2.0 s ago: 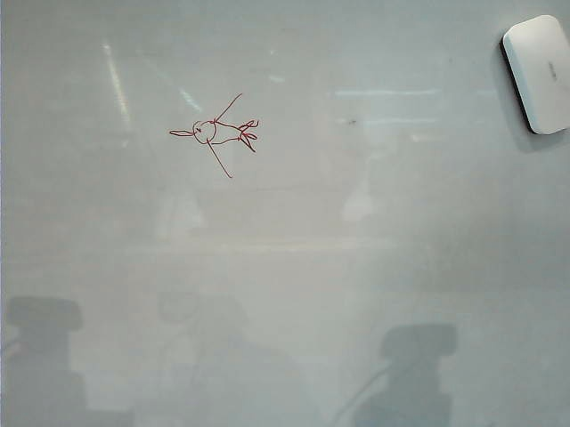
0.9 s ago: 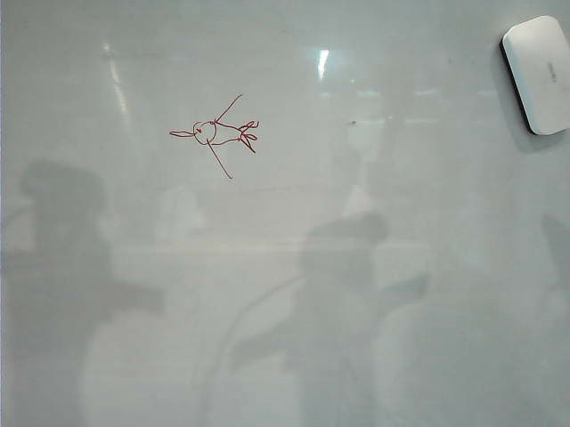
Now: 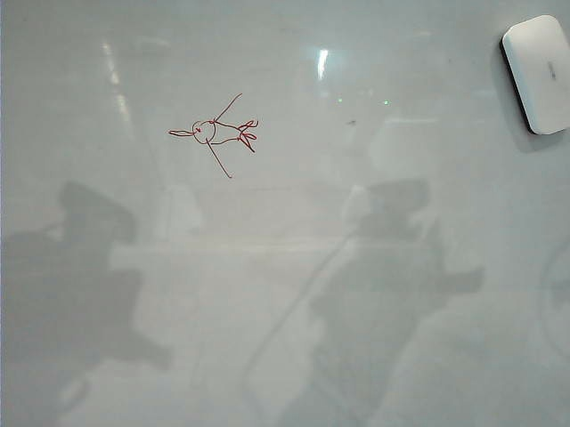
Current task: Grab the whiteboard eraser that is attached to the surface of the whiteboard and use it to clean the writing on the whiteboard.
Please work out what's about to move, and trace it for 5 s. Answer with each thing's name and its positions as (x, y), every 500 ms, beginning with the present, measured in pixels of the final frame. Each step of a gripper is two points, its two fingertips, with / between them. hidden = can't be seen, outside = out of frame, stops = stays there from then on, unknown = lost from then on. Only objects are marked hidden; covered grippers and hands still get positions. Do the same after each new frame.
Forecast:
white whiteboard eraser: (541, 75) (541, 75) (541, 75) (541, 75) (541, 75) (541, 75) (541, 75) (538, 77) (535, 79) (472, 55) (332, 23)
robot's right gripper: outside outside (559, 54)/outside (538, 94)/outside (521, 115)/outside (510, 99)/(567, 66) (508, 110)/(564, 77) (512, 126)/(566, 94) (514, 127)/(560, 100) (471, 102)/(511, 72) (336, 66)/(359, 21)

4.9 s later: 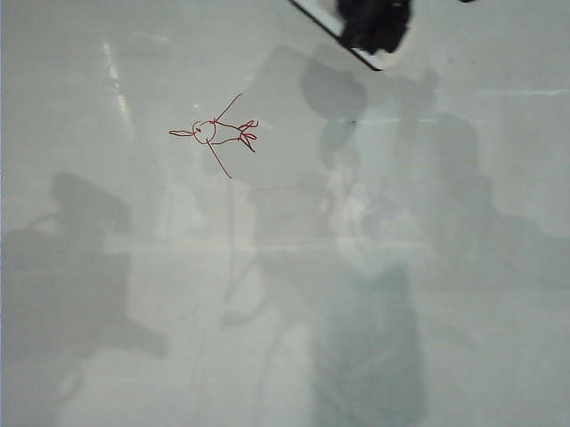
white whiteboard eraser: (347, 12) (265, 68) (225, 87) (215, 116) (206, 163) (207, 114) (190, 107) (185, 183) (231, 93) hidden hidden
robot's right gripper: (349, 64)/(374, 20) (272, 116)/(277, 68) (234, 133)/(234, 87) (231, 152)/(230, 106) (217, 217)/(212, 172) (230, 178)/(225, 132) (218, 125)/(220, 80) (195, 246)/(196, 201) (227, 173)/(229, 127) outside outside

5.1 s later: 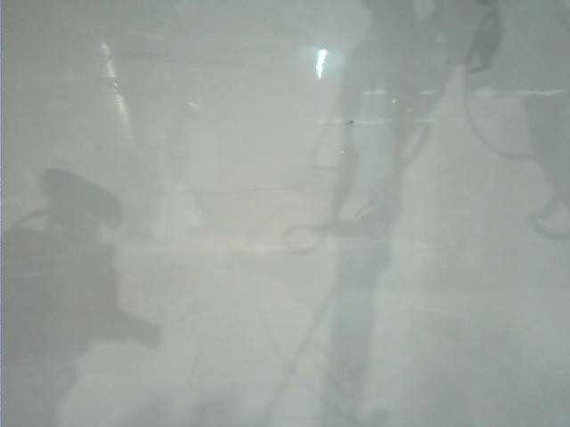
robot's right gripper: outside outside (513, 6)/(557, 3) (509, 33)/(554, 31) (510, 23)/outside outside outside outside outside outside outside

